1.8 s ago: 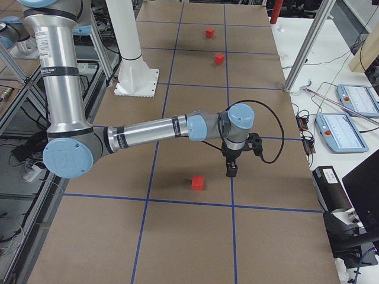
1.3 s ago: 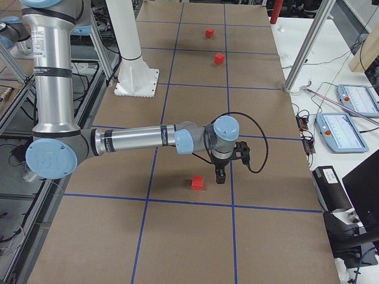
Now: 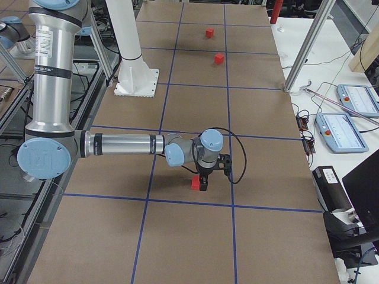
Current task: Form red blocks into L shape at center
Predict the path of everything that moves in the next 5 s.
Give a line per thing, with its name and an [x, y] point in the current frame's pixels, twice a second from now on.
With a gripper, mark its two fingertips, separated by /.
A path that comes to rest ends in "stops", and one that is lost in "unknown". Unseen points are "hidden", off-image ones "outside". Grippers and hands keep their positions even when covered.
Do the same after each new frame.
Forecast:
red cube: [197, 183] [197, 183] [198, 180] [202, 171] [209, 152] [218, 119] [215, 88] [211, 81] [208, 78] [206, 80] [204, 83]
robot's right gripper: [201, 171]/[202, 188] [201, 171]/[200, 188] [198, 173]/[198, 189] [197, 176]/[197, 185] [211, 146]/[210, 155] [218, 109]/[218, 117] [216, 82]/[215, 89] [211, 73]/[210, 79] [206, 76]/[205, 81] [204, 78]/[203, 83] [203, 79]/[202, 84]

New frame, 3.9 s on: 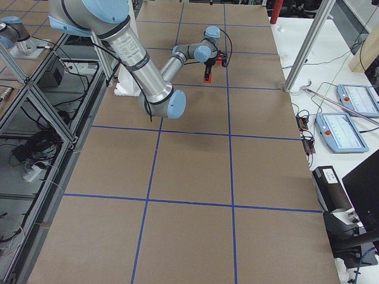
red cube: [208, 78] [206, 80] [204, 82] stops
robot's left gripper: [211, 1]/[210, 5] [211, 1]/[210, 5] [211, 1]/[210, 5] [211, 2]/[211, 6] [215, 14]/[216, 18] [216, 33]/[221, 37] [219, 46]/[227, 50] [216, 52]/[224, 57] [214, 55]/[221, 60] [218, 60]/[222, 63] [222, 71]/[225, 75]
robot's right gripper: [207, 75]/[206, 81] [204, 78]/[203, 83] [203, 79]/[202, 84] [203, 78]/[202, 85] [206, 72]/[204, 82] [214, 75]/[212, 86] [221, 86]/[219, 98] [222, 92]/[221, 104] [222, 93]/[221, 105] [222, 94]/[221, 105] [224, 96]/[223, 107]

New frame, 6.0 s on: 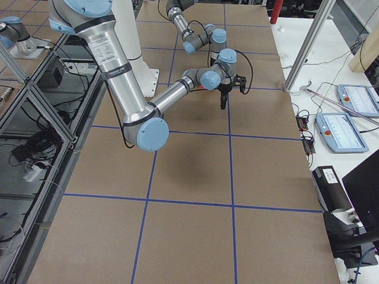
robot's left gripper: [213, 80]/[212, 85] [211, 81]/[210, 86] [210, 82]/[209, 87] [209, 83]/[209, 87] [210, 80]/[208, 87] [211, 67]/[210, 74] [208, 45]/[204, 52] [212, 27]/[206, 33] [214, 22]/[208, 27] stops

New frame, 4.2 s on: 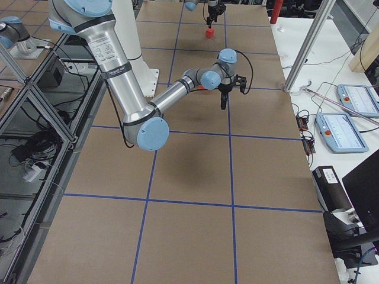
red cube: [210, 33] [210, 33] [210, 33] [210, 33] [210, 33] [210, 35] [211, 36] [213, 38] [212, 47] [210, 57] [208, 64]
robot's left gripper: [214, 22]/[209, 28] [214, 23]/[210, 29] [215, 24]/[211, 30] [214, 27]/[209, 32] [213, 29]/[208, 34] [211, 30]/[207, 35] [212, 35]/[210, 37] [214, 37]/[213, 40] [213, 45]/[211, 48] [209, 57]/[208, 60] [209, 65]/[209, 69]

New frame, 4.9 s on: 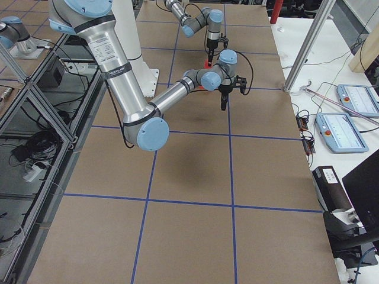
robot's left gripper: [209, 64]/[208, 68] [208, 67]/[210, 71] [205, 72]/[211, 75] [205, 73]/[211, 75] [205, 74]/[212, 76] [206, 75]/[213, 76] stops

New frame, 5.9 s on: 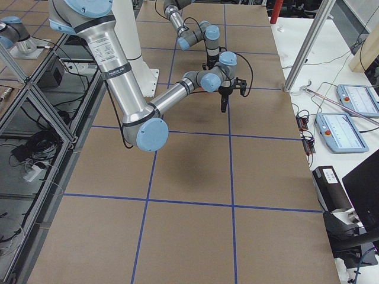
robot's left gripper: [208, 77]/[216, 78] [208, 78]/[215, 78] [207, 78]/[214, 78] [206, 78]/[213, 78] [205, 78]/[213, 78] [204, 78]/[213, 78] [201, 77]/[214, 78] [198, 72]/[211, 73] [192, 60]/[204, 62] [192, 45]/[202, 49] [200, 28]/[208, 33]
robot's right gripper: [225, 100]/[223, 111] [225, 100]/[224, 112] [225, 101]/[223, 112] [225, 101]/[224, 113] [225, 101]/[224, 113] [225, 101]/[224, 113] [225, 101]/[224, 113] [226, 101]/[225, 113] [229, 101]/[227, 113] [235, 104]/[233, 117] [247, 120]/[247, 135]

